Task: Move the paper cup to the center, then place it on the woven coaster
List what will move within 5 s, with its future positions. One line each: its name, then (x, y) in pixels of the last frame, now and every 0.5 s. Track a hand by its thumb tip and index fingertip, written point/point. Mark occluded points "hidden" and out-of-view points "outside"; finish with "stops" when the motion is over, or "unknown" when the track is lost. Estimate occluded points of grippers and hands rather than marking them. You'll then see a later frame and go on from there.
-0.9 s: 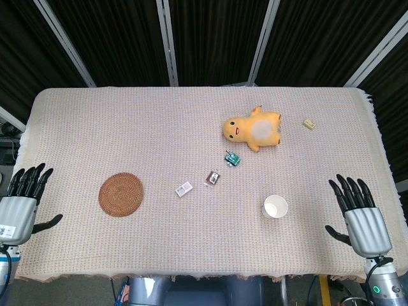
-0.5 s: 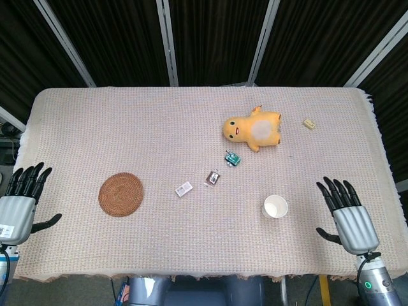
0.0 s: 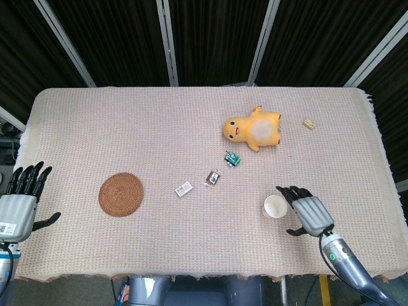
white paper cup: (275, 207) (270, 208) (241, 204) (207, 205) (206, 205) (206, 205) (206, 205) (206, 205) (205, 201) (161, 179) (119, 185)
left robot hand: (61, 214)/(52, 167) (60, 212)/(51, 166) (60, 212)/(51, 165) (58, 210)/(49, 164) (71, 211)/(66, 166) (129, 215)/(144, 178) (180, 222)/(211, 194) (203, 214)/(224, 197) (202, 210)/(221, 191) (157, 189)/(174, 165) (114, 193)/(126, 169)
right robot hand: (287, 231)/(276, 187) (271, 219)/(264, 193) (242, 214)/(233, 188) (211, 216)/(198, 189) (225, 219)/(208, 178) (279, 218)/(271, 175) (314, 216)/(312, 171) (321, 211)/(324, 166) (322, 210)/(326, 164) (317, 213)/(319, 168) (312, 216)/(312, 171)

